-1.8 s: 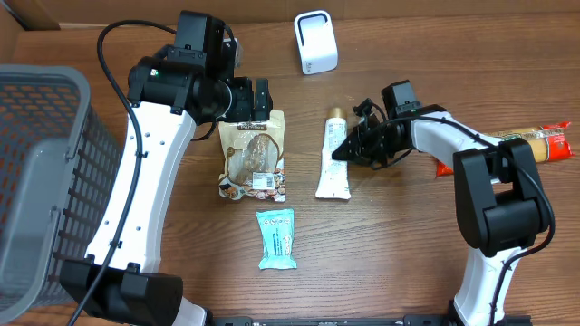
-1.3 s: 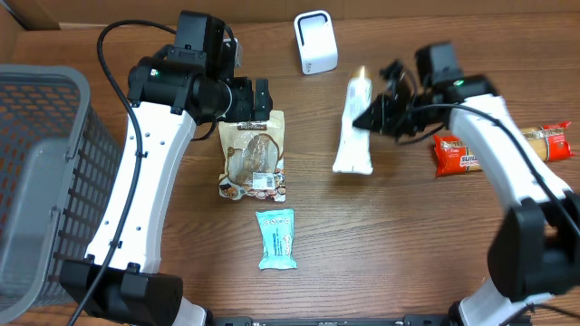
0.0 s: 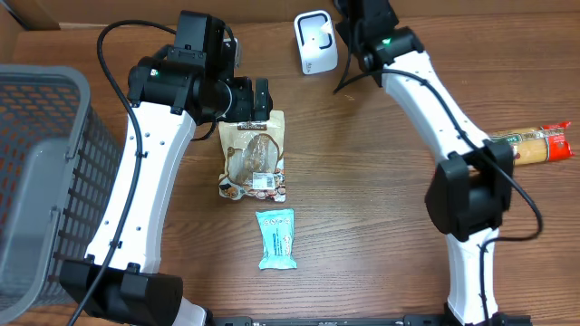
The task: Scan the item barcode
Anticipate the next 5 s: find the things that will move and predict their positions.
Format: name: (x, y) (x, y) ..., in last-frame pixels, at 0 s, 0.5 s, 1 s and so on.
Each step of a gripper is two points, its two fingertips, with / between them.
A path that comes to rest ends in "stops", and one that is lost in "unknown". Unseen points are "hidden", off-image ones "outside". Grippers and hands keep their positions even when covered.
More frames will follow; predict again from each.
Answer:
white tube with gold cap: hidden (349, 25) (344, 31) (338, 38) (394, 55) (482, 83) (498, 113) (495, 121) stops
robot's right gripper: (363, 11)/(364, 10) (347, 25)/(348, 24) (353, 31)/(353, 31) (346, 47)/(346, 46) (386, 39)/(386, 39) (486, 84)/(486, 85) (500, 114)/(506, 131) (486, 126)/(493, 144) (410, 111)/(436, 127) (288, 194)/(318, 193) (273, 240)/(298, 240)

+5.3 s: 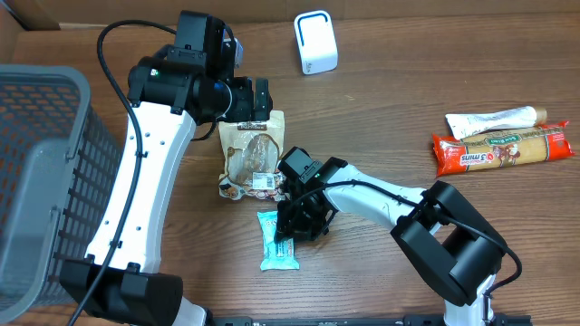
teal wipes packet: (278, 241) (298, 219) (326, 209) (355, 199) (371, 195) (368, 199) (366, 203) (365, 204) (371, 197) (379, 187) (380, 187)
robot's right gripper: (278, 241)/(288, 242) (302, 222)/(302, 222) (386, 193)/(386, 193) (399, 181)/(399, 181) (373, 195)/(381, 193) (341, 214)/(354, 210) (361, 172)/(394, 181) (363, 204)/(388, 215) (353, 232)/(375, 239) (394, 201)/(416, 209) (386, 161)/(416, 168)

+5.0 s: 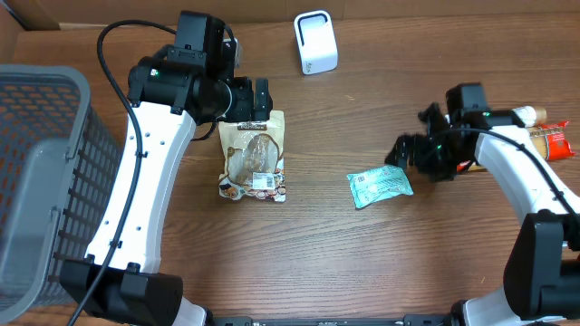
teal wipes packet: (380, 187) (380, 187) (374, 188) (368, 194) (375, 173) (386, 145) (376, 138) (361, 121) (357, 84) hidden (333, 19)
robot's right gripper: (386, 161)/(416, 168) (383, 172)/(410, 175) (379, 180)/(393, 183) (379, 192)/(379, 192) (385, 143)/(385, 143) (405, 138)/(405, 138) (386, 136)/(386, 136) (380, 116)/(380, 116) (367, 57)/(367, 57) (348, 5)/(348, 5) (338, 11)/(338, 11)

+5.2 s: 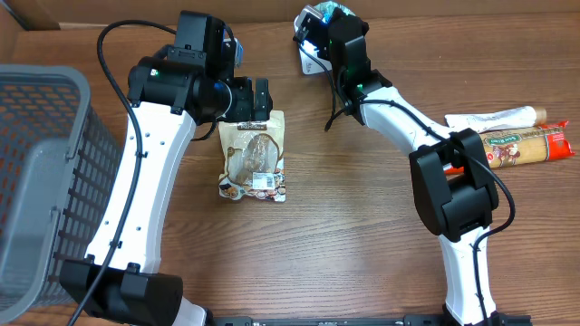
teal wipes packet: (333, 19) (333, 19) (333, 24) (391, 47) (506, 116) (503, 148) (501, 181) (499, 206) stops
robot's left gripper: (220, 110)/(267, 106) (220, 110)/(267, 106) (220, 110)/(267, 106) (220, 110)/(267, 106) (220, 110)/(267, 106) (220, 109)/(267, 105) (199, 112)/(247, 106) (153, 110)/(203, 105) (130, 106)/(182, 103) stops
robot's right gripper: (338, 13)/(338, 13) (338, 13)/(338, 13) (344, 21)/(344, 21) (419, 51)/(419, 51) (526, 117)/(526, 117) (516, 137)/(520, 140) (499, 131)/(518, 146) (389, 121)/(419, 129) (295, 139)/(323, 137) (283, 150)/(307, 151) (279, 149)/(300, 150)

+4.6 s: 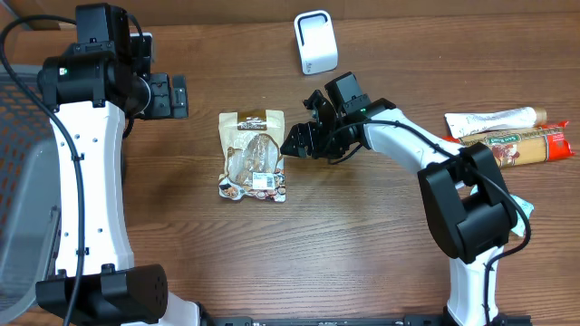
beige and brown food pouch: (253, 156) (245, 158) (237, 161) (234, 165) (267, 149) (291, 135) (303, 110) (317, 89) (327, 120) (331, 170) (332, 171)
robot's right gripper: (283, 151)/(307, 152) (276, 148)/(296, 150) (242, 160)/(256, 162) (258, 168)/(258, 168) (292, 153)/(292, 153) (289, 133)/(289, 133) (302, 106)/(302, 106) (334, 70)/(334, 70) (328, 97)/(328, 97) (345, 139)/(350, 141) (345, 139)/(382, 138)

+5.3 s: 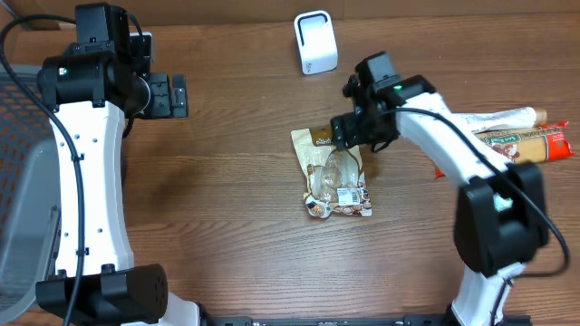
beige and brown food pouch: (332, 171) (331, 168) (331, 170) (330, 175) (329, 179) (325, 181) (321, 183) (326, 174) (333, 150) (335, 139) (335, 139)
robot's right gripper: (333, 143)/(367, 137) (328, 146)/(357, 138) (327, 150)/(347, 146) (318, 160)/(328, 158) (324, 149)/(326, 149) (315, 141)/(334, 136) (259, 208)/(280, 197) (301, 222)/(331, 212) (354, 171)/(386, 171) (358, 126)/(378, 136) (349, 143)/(372, 160)

